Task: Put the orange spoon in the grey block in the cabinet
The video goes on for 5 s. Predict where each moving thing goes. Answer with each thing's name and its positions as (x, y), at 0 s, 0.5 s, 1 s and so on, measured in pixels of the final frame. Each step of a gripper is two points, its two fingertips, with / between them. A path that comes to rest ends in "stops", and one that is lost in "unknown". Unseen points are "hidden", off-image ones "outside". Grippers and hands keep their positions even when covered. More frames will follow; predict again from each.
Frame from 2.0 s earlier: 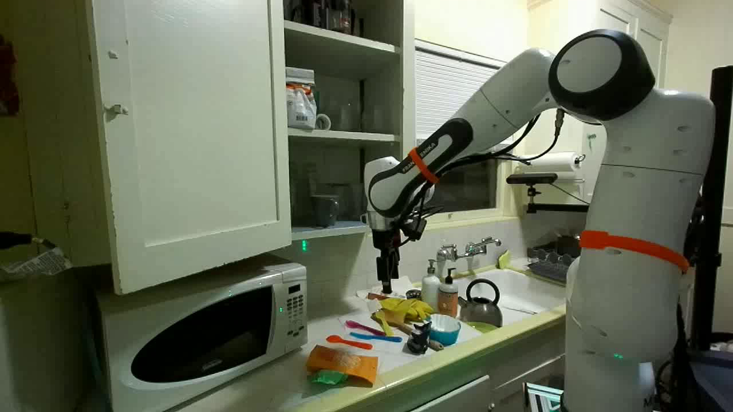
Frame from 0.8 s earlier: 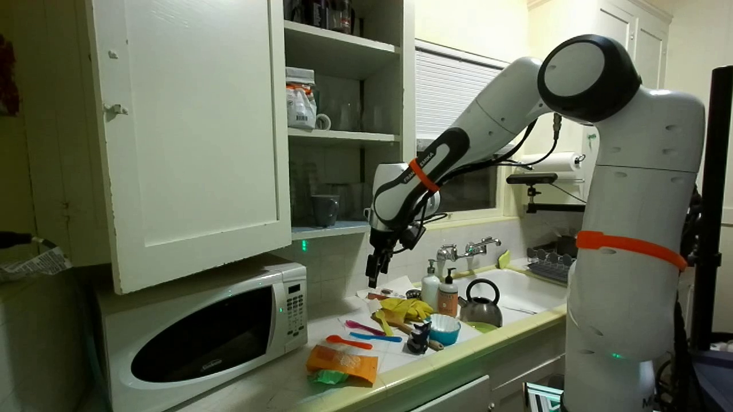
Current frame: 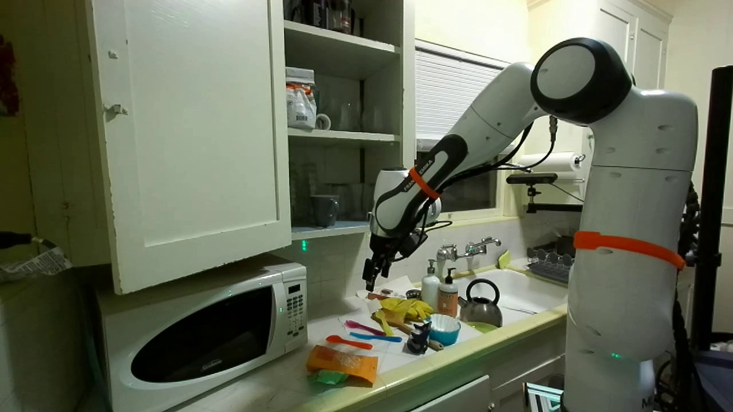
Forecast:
gripper: (384, 277)/(370, 291) (380, 280)/(364, 291) (373, 295)/(353, 303) (369, 317)/(356, 332) (360, 317)/(345, 330) (353, 316)/(340, 331) (357, 328)/(347, 344) (347, 328)/(337, 343) (350, 332)/(340, 345) (346, 338)/(341, 344) (349, 337)/(347, 339)

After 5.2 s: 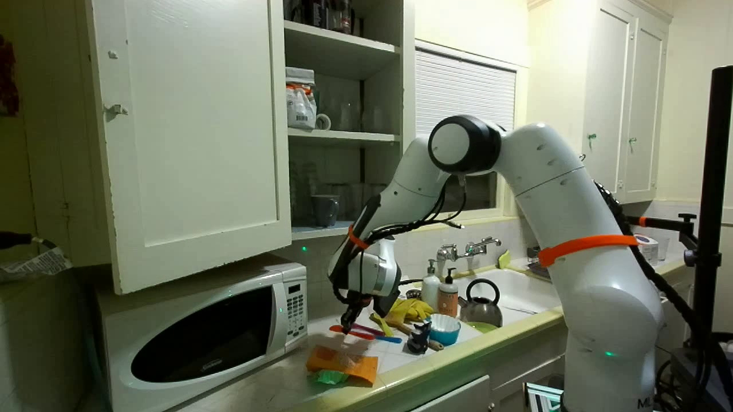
orange spoon: (350, 332) (370, 320) (389, 308) (406, 295) (402, 261) (386, 227) (383, 220) (379, 216) (376, 199) (377, 174) (380, 162)
gripper: (346, 331)/(345, 333) (353, 315)/(351, 317) (380, 316)/(379, 318) (406, 295)/(406, 296) (397, 260)/(397, 260) (381, 225)/(380, 224) (378, 217)/(377, 216) (377, 216)/(376, 215) (372, 197)/(371, 196) (378, 173)/(377, 171) (370, 142)/(369, 142)

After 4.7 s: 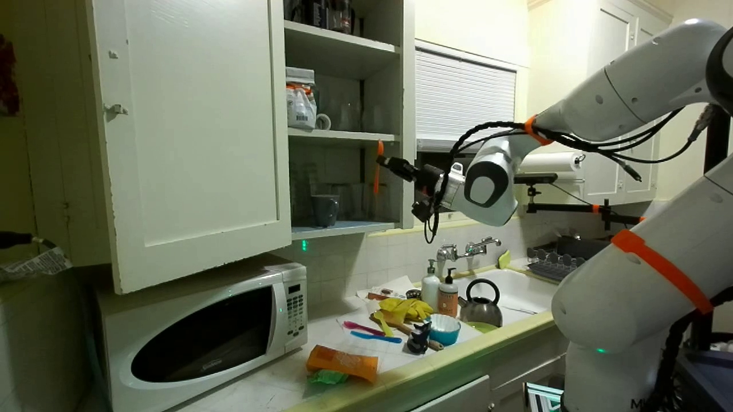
orange spoon: (378, 166) (381, 159) (384, 153) (387, 148) (384, 148) (381, 149) (365, 155) (355, 157) (364, 139) (374, 137) (378, 143)
gripper: (377, 161)/(376, 160) (371, 137)/(369, 137) (387, 136)/(385, 137) (383, 148)/(381, 149) (383, 149)/(381, 150) (379, 148)/(377, 148) (364, 152)/(362, 153) (352, 154)/(350, 156) (361, 136)/(360, 138) (373, 135)/(371, 138) (375, 144)/(374, 148)

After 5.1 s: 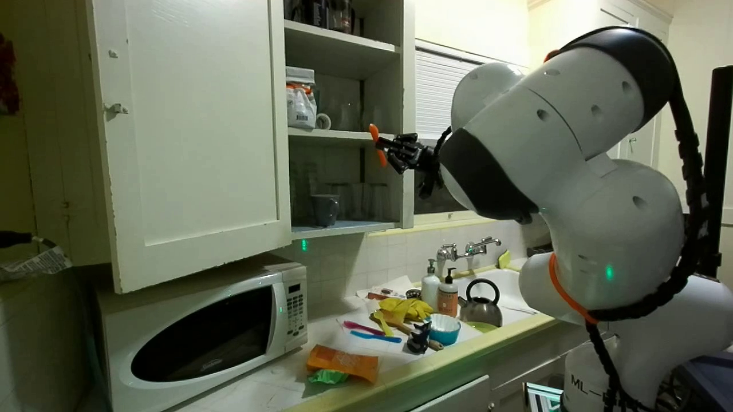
orange spoon: (378, 144) (370, 158) (370, 158) (360, 152) (349, 144) (343, 151) (344, 164) (345, 175) (347, 175) (336, 175) (326, 176)
gripper: (376, 145)/(374, 149) (366, 157)/(365, 161) (367, 157)/(365, 161) (357, 150)/(355, 154) (346, 143)/(344, 147) (338, 154)/(337, 158) (340, 171)/(339, 175) (343, 175)/(342, 179) (344, 173)/(342, 177) (332, 174)/(330, 178) (321, 174)/(319, 177)

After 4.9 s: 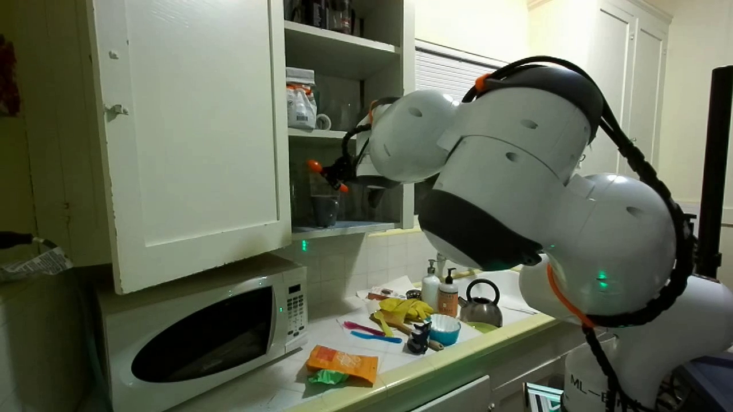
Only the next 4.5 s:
orange spoon: (328, 176) (320, 176) (317, 183) (314, 190) (312, 195) (316, 198) stops
gripper: (323, 175)/(322, 178) (315, 173)/(313, 177) (304, 182)/(303, 185) (303, 189)/(302, 193) (310, 194)/(306, 201) (318, 187)/(306, 204) (329, 169)/(314, 185) (344, 160)/(330, 176) (366, 159)/(358, 178) (409, 141)/(412, 163)

